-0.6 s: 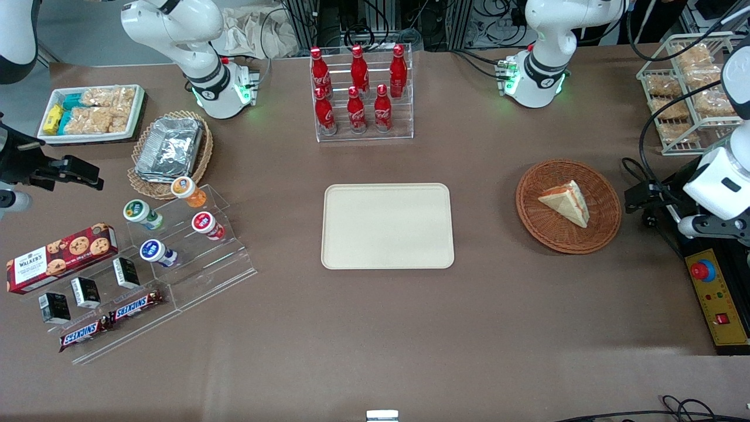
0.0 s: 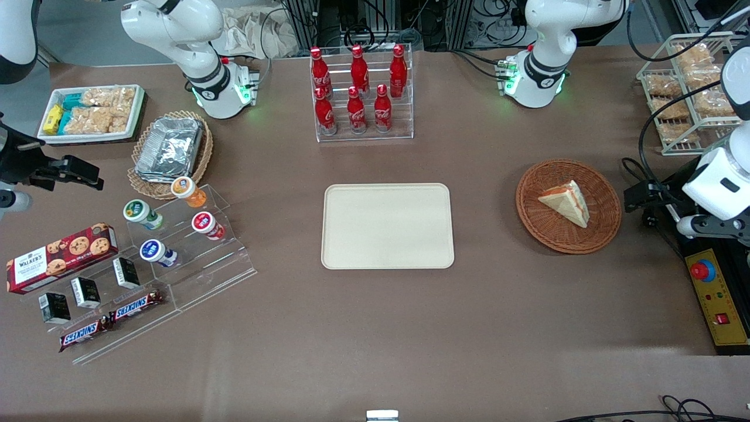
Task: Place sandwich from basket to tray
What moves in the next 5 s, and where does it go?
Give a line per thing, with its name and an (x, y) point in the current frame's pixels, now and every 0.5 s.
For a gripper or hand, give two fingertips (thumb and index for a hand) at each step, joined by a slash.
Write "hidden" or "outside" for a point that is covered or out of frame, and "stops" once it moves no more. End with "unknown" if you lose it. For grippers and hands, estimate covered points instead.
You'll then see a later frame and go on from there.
triangular sandwich: (567, 203) (567, 203) (567, 203) (567, 203) (567, 203) (567, 203) (567, 203) (569, 202) (580, 200) (599, 195) (585, 196)
human hand: outside outside (502, 22)/(509, 28) (435, 24)/(443, 31) (368, 26)/(376, 33) outside (253, 11)/(260, 16) (284, 13)/(294, 19) (314, 14)/(324, 20) (315, 12)/(326, 17) (326, 7)/(335, 11)
gripper: (627, 209)/(674, 211) (623, 202)/(670, 203) (606, 189)/(647, 186) (589, 189)/(620, 176) (575, 198)/(599, 178) (562, 204)/(581, 182) (554, 209)/(571, 187) (559, 206)/(566, 196) (570, 199)/(576, 191) (592, 192)/(600, 184) (577, 189)/(588, 184)

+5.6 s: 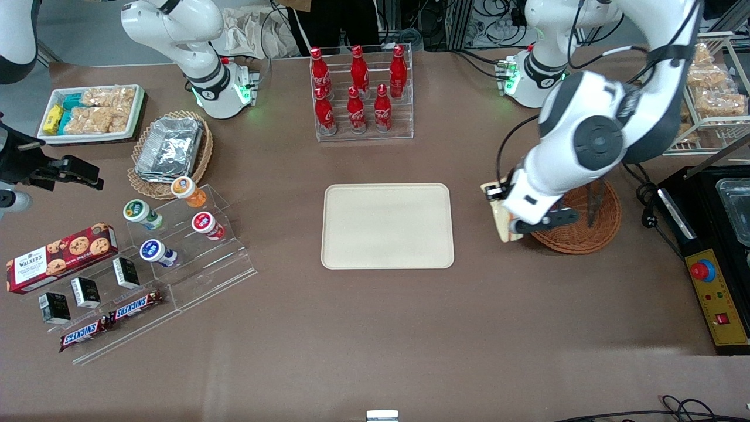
triangular sandwich: (507, 210) (481, 216) (454, 223) (447, 225) (443, 225) stops
gripper: (496, 199)/(508, 196) (452, 208)/(465, 207) (440, 211)/(452, 210) (434, 214)/(446, 214) (435, 216)/(447, 216) (426, 217)/(451, 216) (431, 223)/(464, 220) (470, 233)/(506, 226) (518, 243)/(556, 238) (602, 233)/(645, 231) (646, 210)/(693, 211)

